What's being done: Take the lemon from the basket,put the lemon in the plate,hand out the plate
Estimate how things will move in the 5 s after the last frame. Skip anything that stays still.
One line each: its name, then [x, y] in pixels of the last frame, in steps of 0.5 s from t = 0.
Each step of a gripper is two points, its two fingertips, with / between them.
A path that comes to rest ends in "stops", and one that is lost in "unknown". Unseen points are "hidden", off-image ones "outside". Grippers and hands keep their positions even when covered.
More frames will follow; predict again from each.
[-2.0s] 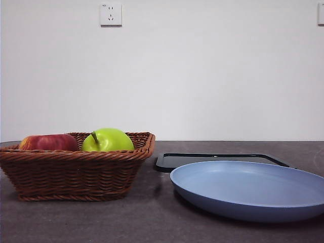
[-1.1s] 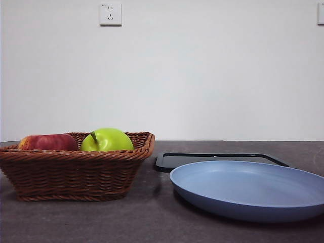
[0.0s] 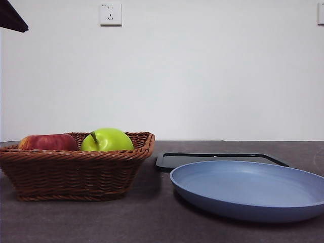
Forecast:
yellow lemon: hidden hidden hidden hidden hidden hidden hidden [115, 66] [204, 39] [240, 83] [248, 105]
blue plate: [254, 190] [254, 190] [254, 190] [254, 190] [265, 136] [269, 116] [269, 116] [268, 111] [262, 110] [261, 109] [259, 122]
left gripper: [27, 30]/[45, 0] [26, 49]/[47, 24] [27, 49]/[48, 23] [27, 49]/[48, 23] [54, 74]/[82, 47] [97, 129]/[127, 123] [90, 144]/[121, 140] [99, 62]/[127, 61] [181, 43]/[222, 28] [212, 87]/[267, 76] [219, 87]/[271, 70]
right gripper: outside outside [303, 174]/[323, 180] [311, 187]/[323, 195] outside outside outside outside outside outside outside

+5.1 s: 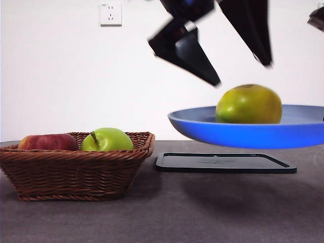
yellow lemon: [249, 108] [230, 126] [206, 140] [203, 148] stops
blue plate: [259, 126] [244, 138] [218, 144] [216, 155] stops
left gripper: [219, 85]/[270, 66] [150, 8]/[195, 0] outside outside outside outside [24, 29]/[38, 0] outside outside outside outside
right gripper: outside [303, 134]/[311, 141] [258, 143]/[264, 146] [253, 150]/[267, 158] [276, 98]/[280, 100] [271, 23]/[273, 25] [303, 12]/[305, 15] outside outside outside outside

